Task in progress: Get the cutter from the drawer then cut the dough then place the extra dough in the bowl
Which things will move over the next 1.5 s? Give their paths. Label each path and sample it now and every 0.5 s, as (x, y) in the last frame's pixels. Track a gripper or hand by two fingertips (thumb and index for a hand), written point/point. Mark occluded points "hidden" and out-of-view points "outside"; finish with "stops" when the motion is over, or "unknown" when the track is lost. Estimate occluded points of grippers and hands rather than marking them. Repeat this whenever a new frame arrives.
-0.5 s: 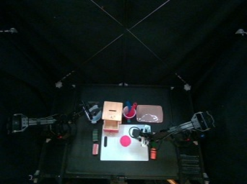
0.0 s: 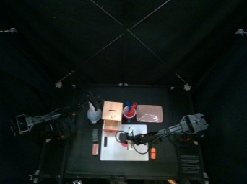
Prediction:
left gripper: (95, 111)/(90, 100) (107, 108)/(100, 97) (113, 106)/(107, 95) (114, 106)/(109, 95)
right gripper: (130, 146)/(132, 130) (121, 150)/(123, 134) (117, 151)/(119, 134) (115, 145)/(117, 129)
human hand: outside (79, 183)/(86, 179) (81, 181)/(90, 176) (82, 181)/(92, 177)

